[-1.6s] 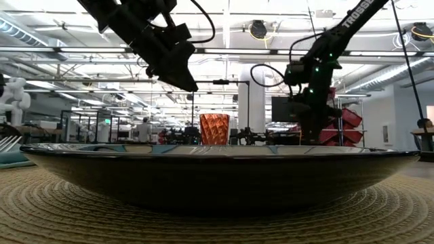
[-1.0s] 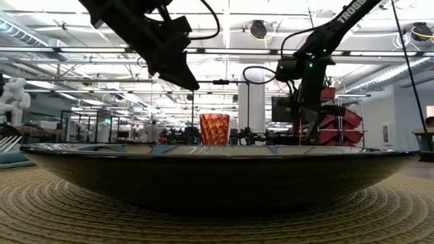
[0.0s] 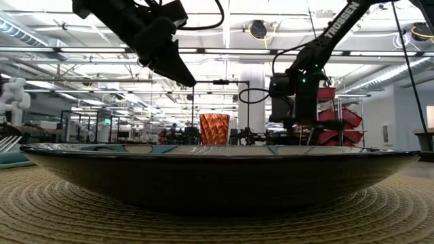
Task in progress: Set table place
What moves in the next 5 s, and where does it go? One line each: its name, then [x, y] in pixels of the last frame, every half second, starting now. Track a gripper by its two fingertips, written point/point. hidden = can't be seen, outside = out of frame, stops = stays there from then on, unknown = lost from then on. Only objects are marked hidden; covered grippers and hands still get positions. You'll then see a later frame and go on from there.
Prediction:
robot's right gripper: [295, 155]/[307, 156] [290, 153]/[301, 155] [293, 160]/[305, 161] [303, 139]/[315, 139] [322, 155]/[334, 154] [331, 160]/[334, 160] [351, 163]/[352, 163] [403, 174]/[405, 173] outside outside outside

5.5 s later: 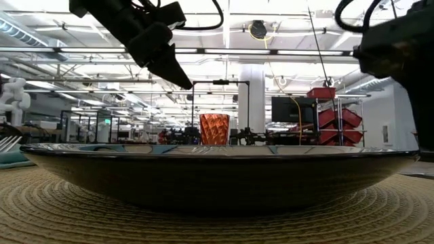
robot's right gripper: [433, 147]/outside outside outside outside outside outside outside outside outside outside outside

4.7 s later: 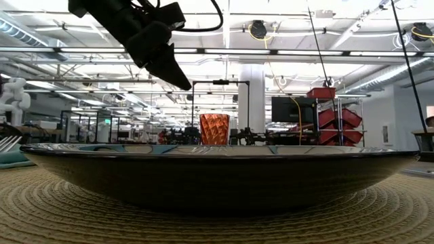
robot's right gripper: outside outside outside outside outside outside outside outside outside [340, 58]/[342, 62] [266, 103]/[269, 102]

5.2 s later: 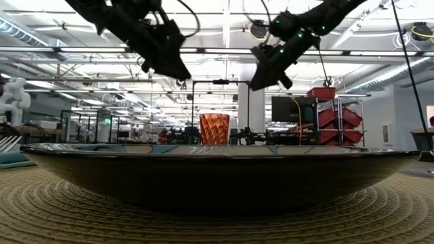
orange faceted cup: [214, 134] [214, 134] [214, 134] [214, 134] [214, 134] [235, 112] [272, 77] [302, 109] [305, 125] [304, 129] [304, 130]
robot's left gripper: [188, 81]/[192, 80] [182, 75]/[185, 72] [180, 78]/[183, 76] [179, 79]/[182, 77] [180, 79]/[183, 77] [179, 82]/[181, 80] [176, 85]/[178, 82] [172, 75]/[173, 71] [174, 71]/[175, 66] [174, 69]/[176, 65] [175, 61]/[176, 57]
robot's right gripper: [248, 91]/[251, 93] [232, 97]/[234, 100] [221, 109]/[224, 112] [222, 110]/[229, 116] [220, 126]/[226, 129] [232, 118]/[232, 118] [269, 72]/[269, 72] [303, 107]/[303, 107] [302, 117]/[302, 117] [301, 116]/[302, 117] [303, 70]/[304, 73]

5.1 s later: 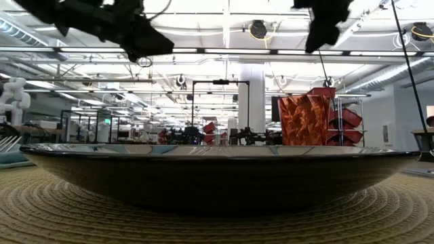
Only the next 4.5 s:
robot's left gripper: [174, 52]/[175, 48] [142, 26]/[141, 19] [128, 50]/[127, 44] [121, 57]/[120, 51] [121, 58]/[121, 53] [121, 72]/[120, 67] stops
robot's right gripper: [306, 53]/[306, 58] [336, 7]/[328, 15] [354, 45]/[344, 53] [352, 50]/[343, 57] [363, 40]/[354, 47] [363, 48]/[354, 54] stops

